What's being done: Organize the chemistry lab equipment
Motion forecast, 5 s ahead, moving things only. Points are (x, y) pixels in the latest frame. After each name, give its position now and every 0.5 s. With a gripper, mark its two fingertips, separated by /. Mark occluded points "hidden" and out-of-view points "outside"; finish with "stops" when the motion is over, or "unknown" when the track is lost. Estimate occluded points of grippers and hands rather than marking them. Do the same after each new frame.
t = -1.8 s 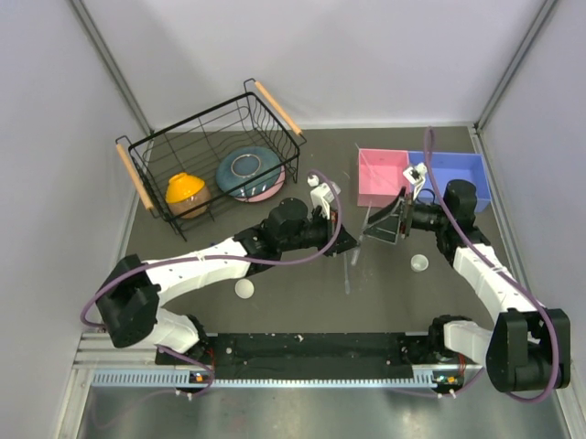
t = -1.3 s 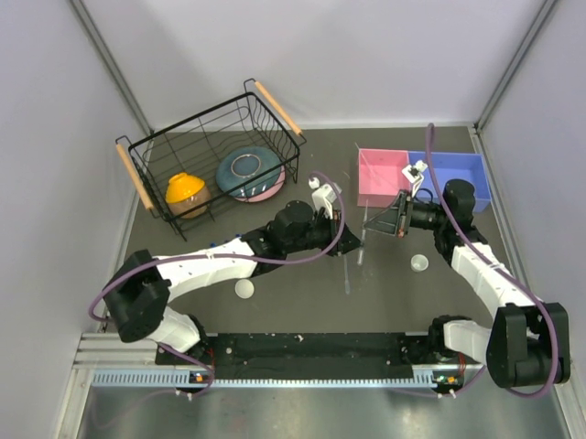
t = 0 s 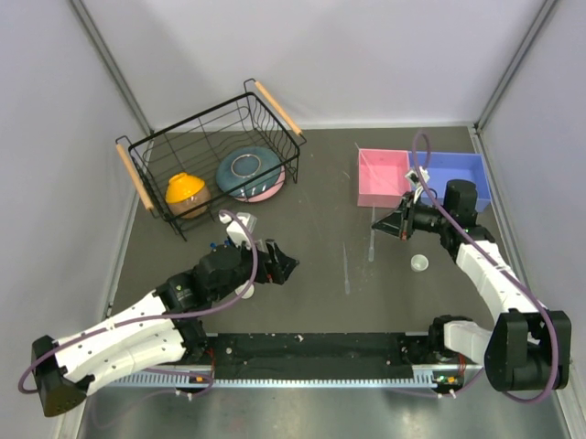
clear plastic pipette: (373, 232) (374, 233) (381, 220) (388, 188) (392, 160) (387, 163) (383, 169) stops
robot's left gripper: (271, 255)/(297, 260) (269, 258)/(295, 263) (267, 259)/(293, 264) (265, 260)/(290, 265) (263, 264)/(288, 268) (265, 268)/(289, 270) (266, 273)/(291, 275) (261, 271)/(285, 273) (256, 271)/(281, 272) (251, 273)/(276, 273) (248, 274)/(272, 273)
robot's right gripper: (371, 224)/(371, 224) (373, 225)/(373, 225) (379, 214)/(379, 214) (387, 180)/(387, 180) (391, 152)/(391, 152) (382, 158)/(387, 157) (381, 176)/(395, 165) (364, 241)/(373, 227) (358, 267)/(365, 250) (355, 276)/(363, 258) (350, 281)/(359, 264)

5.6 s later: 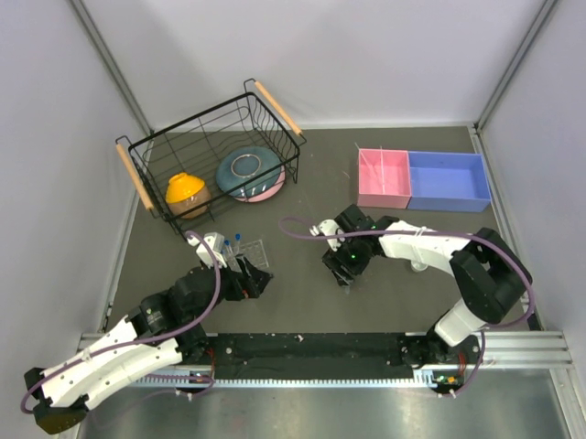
clear plastic pipette: (346, 269) (346, 268) (345, 266) (348, 244) (359, 192) (376, 156) (377, 152) (374, 165) (374, 172) stops
robot's right gripper: (340, 283)/(350, 270) (348, 271)/(349, 270) (349, 270)/(349, 270) (349, 250)/(349, 250) (363, 196)/(363, 196) (380, 154)/(380, 154) (376, 148)/(376, 148) (374, 175)/(383, 170) (380, 193)/(397, 179) (387, 237)/(406, 216) (412, 249)/(434, 235)

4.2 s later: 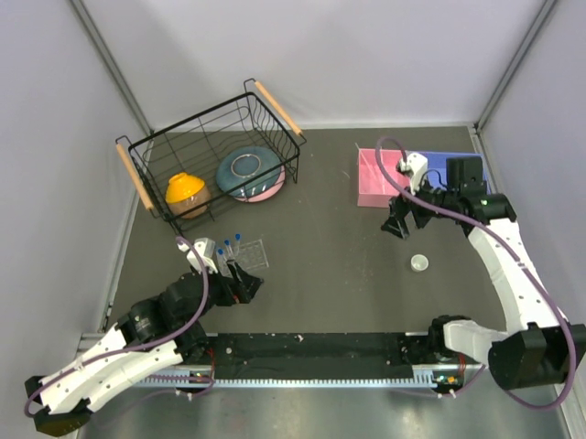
robot's right gripper: (381, 226)/(400, 205) (401, 240)/(423, 221) (415, 256)/(434, 244) (417, 258)/(433, 248) (418, 260)/(431, 252) (419, 262)/(429, 255) (420, 264)/(426, 260) (421, 261)/(426, 258) (422, 260)/(426, 257) (425, 262)/(430, 259) (426, 262)/(426, 262)

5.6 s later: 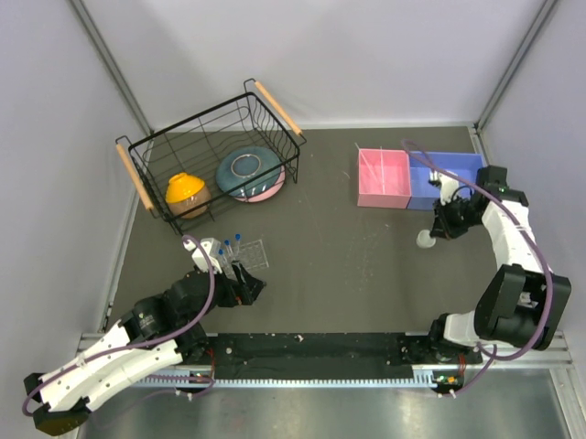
small white crucible cup: (426, 239) (438, 173) (438, 168) (437, 165) (431, 163) (424, 177) (422, 181) stops
robot's left gripper: (238, 283)/(264, 282) (237, 281)/(264, 280) (236, 279)/(264, 278) (236, 278)/(264, 278) (236, 278)/(264, 278) (236, 277)/(264, 277) (236, 277)/(264, 277) (235, 277)/(263, 277) (235, 280)/(263, 279) (233, 290)/(262, 289) (234, 295)/(255, 292)
robot's right gripper: (432, 235)/(432, 235) (446, 164)/(446, 164) (442, 171)/(442, 171) (443, 165)/(443, 165) (435, 161)/(435, 161) (429, 176)/(429, 176) (428, 181)/(428, 181) (426, 179)/(430, 179) (429, 160)/(441, 159) (395, 221)/(407, 210) (388, 236)/(397, 225)

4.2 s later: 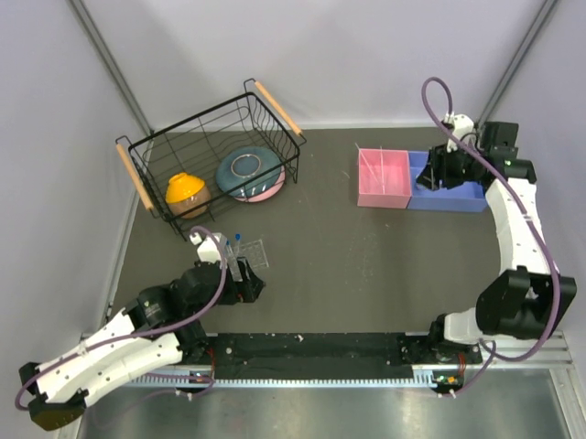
shallow white dish: hidden hidden hidden (246, 288) (262, 286) (313, 266) (349, 252) (352, 246) (398, 195) (437, 180) (433, 190)
robot's left gripper: (235, 284)/(263, 283) (231, 295)/(261, 293) (234, 296)/(251, 291) (238, 293)/(243, 292) (253, 294)/(253, 294) (313, 265)/(313, 265) (343, 251)/(343, 251) (344, 248)/(347, 249) (282, 246)/(304, 254) (250, 274)/(272, 279) (247, 276)/(270, 281)
robot's right gripper: (417, 180)/(430, 175) (389, 236)/(399, 225) (388, 237)/(397, 225) (387, 237)/(396, 226) (388, 238)/(396, 226) (366, 263)/(369, 244) (356, 255)/(358, 243) (354, 244)/(354, 244) (403, 191)/(403, 191) (442, 169)/(442, 169) (439, 191)/(439, 191)

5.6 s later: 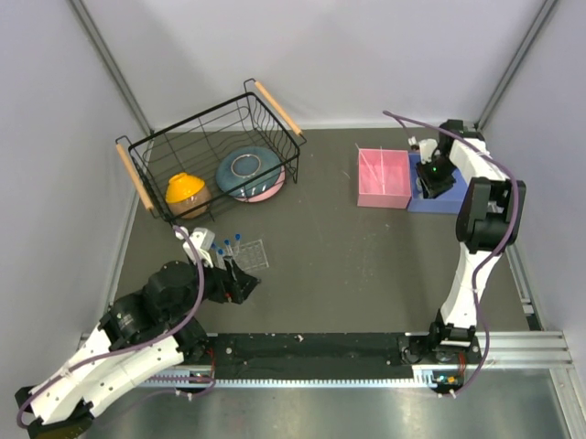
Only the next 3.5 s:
robot's left gripper: (234, 274)/(259, 278) (222, 248)/(253, 253) (189, 203)/(225, 203) (168, 220)/(202, 223) (176, 229)/(209, 234) (180, 229)/(214, 235) stops
robot's right gripper: (426, 200)/(431, 198) (435, 172)/(462, 159) (453, 176)/(495, 174) (459, 181)/(500, 186) (462, 181)/(504, 186) (464, 182)/(507, 188) stops

